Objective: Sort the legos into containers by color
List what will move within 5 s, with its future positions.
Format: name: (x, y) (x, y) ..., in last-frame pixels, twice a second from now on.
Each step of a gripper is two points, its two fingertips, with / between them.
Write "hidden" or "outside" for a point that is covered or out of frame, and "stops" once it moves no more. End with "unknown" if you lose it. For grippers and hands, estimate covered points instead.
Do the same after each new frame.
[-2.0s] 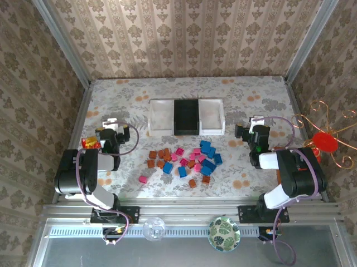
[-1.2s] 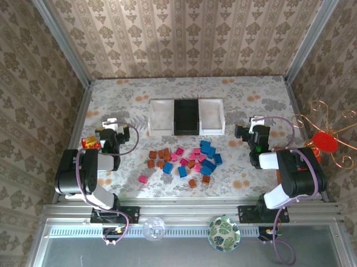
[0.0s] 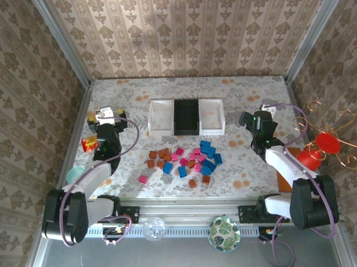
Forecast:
brown lego brick: (192, 184) (192, 184) (192, 184) (192, 184) hidden hidden hidden (208, 120) stops
robot's left gripper: (95, 115)/(117, 110) (94, 123)/(108, 112) (116, 123)/(128, 117) (136, 142)/(151, 141) (135, 145)/(152, 144) (136, 146)/(153, 145) (137, 149)/(154, 149) (137, 154)/(155, 154) (139, 167)/(155, 168) (137, 176)/(151, 177) (141, 178)/(150, 178)
robot's right gripper: (248, 114)/(267, 121) (225, 126)/(243, 132) (200, 148)/(217, 144) (188, 179)/(199, 171) (188, 185)/(195, 180) (190, 176)/(194, 173) (210, 116)/(214, 115) (205, 113)/(217, 114) (195, 136)/(209, 133) (204, 139)/(218, 137) (207, 138)/(223, 136)

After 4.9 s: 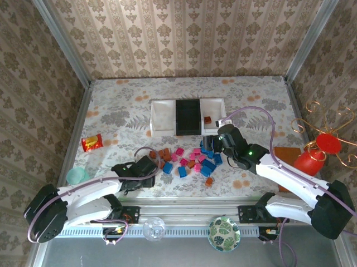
blue lego brick: (218, 159) (218, 159) (218, 159) (218, 159) (218, 159) hidden hidden hidden hidden (185, 118) (185, 118)
robot's left gripper: (140, 178)/(151, 179) (146, 170)/(152, 170) (160, 119)/(166, 119) (158, 111)/(169, 111) (155, 121)/(175, 122) (147, 142)/(166, 142) (146, 144)/(165, 144) (143, 144)/(162, 144) (142, 150)/(160, 149) (143, 157)/(159, 156) (145, 162)/(156, 161)
robot's right gripper: (207, 138)/(222, 136) (209, 139)/(224, 137) (210, 140)/(226, 138) (212, 142)/(227, 141) (215, 155)/(228, 154) (216, 156)/(226, 156) (217, 156)/(229, 157) (218, 150)/(223, 150) (187, 116)/(192, 115) (179, 113)/(191, 111) (186, 125)/(200, 124)

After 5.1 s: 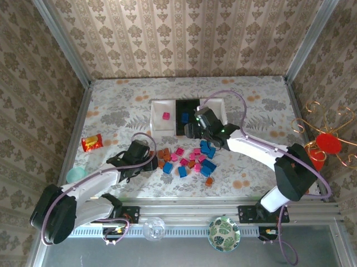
brown lego brick: (209, 182) (209, 182) (209, 182) (209, 182) (209, 182) (209, 182) hidden hidden hidden hidden (215, 115)
robot's left gripper: (144, 162)/(155, 161) (145, 163)/(153, 162) (153, 156)/(158, 156) (202, 115)/(207, 115) (209, 107)/(220, 108) (186, 112)/(204, 115) (160, 142)/(178, 146) (153, 147)/(171, 150) (152, 148)/(170, 151) (149, 151)/(168, 153) (146, 156)/(162, 156)
robot's right gripper: (189, 129)/(202, 127) (193, 129)/(207, 128) (206, 134)/(220, 134) (221, 142)/(236, 144) (222, 144)/(236, 146) (209, 164)/(223, 163) (203, 180)/(217, 177) (205, 181)/(211, 179) (211, 135)/(218, 135) (210, 114)/(217, 115) (204, 109)/(218, 111)

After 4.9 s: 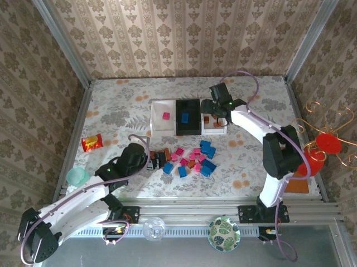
robot's left gripper: (146, 154)/(163, 155) (147, 158)/(159, 158) (148, 155)/(157, 155) (146, 155)/(154, 155) (162, 145)/(167, 145) (206, 114)/(211, 115) (203, 106)/(216, 108) (166, 126)/(184, 130) (142, 146)/(161, 147) (139, 147)/(159, 149) (139, 148)/(158, 149)
robot's right gripper: (205, 107)/(218, 109) (204, 123)/(218, 124) (206, 123)/(220, 124) (207, 123)/(221, 124) (212, 130)/(225, 132) (220, 137)/(234, 139) (214, 147)/(227, 148) (190, 172)/(202, 167) (178, 175)/(189, 169) (178, 174)/(185, 170) (183, 143)/(189, 141)

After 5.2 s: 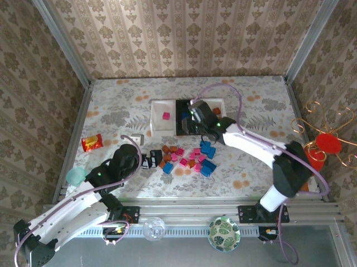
blue lego brick: (206, 171) (206, 171) (206, 171) hidden hidden hidden hidden hidden hidden hidden (184, 120)
robot's left gripper: (140, 149)/(159, 151) (145, 157)/(163, 159) (147, 157)/(165, 160) (148, 157)/(167, 159) (147, 157)/(165, 159) (146, 158)/(164, 159) (145, 159)/(163, 159) (144, 158)/(162, 159) (145, 158)/(162, 159) (153, 168)/(167, 172) (159, 171)/(171, 176)
robot's right gripper: (186, 123)/(191, 123) (181, 118)/(191, 117) (185, 129)/(200, 127) (202, 167)/(217, 163) (198, 173)/(210, 168) (190, 181)/(201, 173) (192, 180)/(201, 174) (188, 162)/(193, 159) (185, 121)/(191, 120) (180, 118)/(194, 116) (189, 125)/(204, 123)

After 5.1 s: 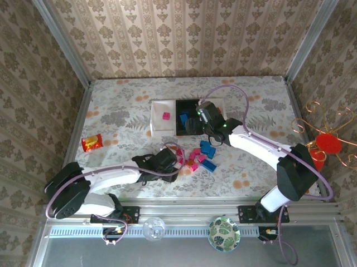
robot's left gripper: (163, 168)/(174, 173) (166, 168)/(172, 171) (171, 149)/(177, 150) (191, 112)/(196, 113) (188, 109)/(202, 111) (170, 130)/(188, 135) (155, 142)/(173, 146) (151, 146)/(169, 149) (149, 148)/(166, 150) (147, 149)/(165, 151) (146, 150)/(164, 151)
robot's right gripper: (190, 124)/(205, 122) (193, 125)/(208, 124) (200, 133)/(215, 133) (209, 149)/(224, 148) (205, 157)/(219, 155) (204, 168)/(219, 165) (209, 169)/(217, 167) (205, 174)/(216, 170) (201, 173)/(214, 167) (193, 173)/(212, 167) (195, 174)/(211, 171)

